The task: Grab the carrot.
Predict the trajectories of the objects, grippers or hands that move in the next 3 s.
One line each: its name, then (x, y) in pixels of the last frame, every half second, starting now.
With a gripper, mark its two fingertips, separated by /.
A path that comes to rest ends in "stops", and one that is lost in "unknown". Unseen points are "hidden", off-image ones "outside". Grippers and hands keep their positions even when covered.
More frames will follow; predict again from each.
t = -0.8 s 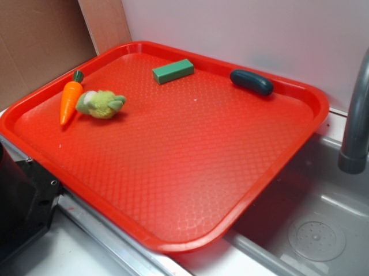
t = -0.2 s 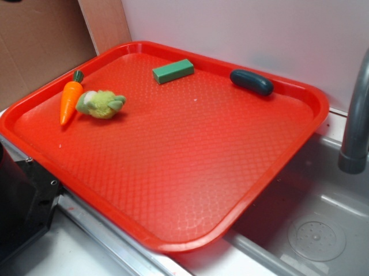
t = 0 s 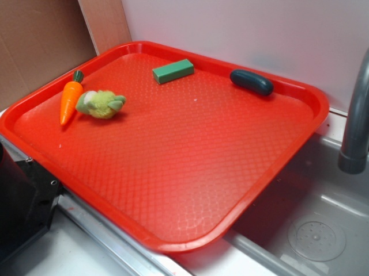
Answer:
orange toy carrot: (71, 98) (71, 98) (71, 98) (73, 98) (75, 97) (71, 88) (62, 72)
robot's right gripper: outside (26, 22)/(71, 14) (45, 60)/(86, 51) (59, 85)/(97, 76) (65, 101)/(98, 94) (66, 104)/(94, 97) (65, 74)/(95, 69)

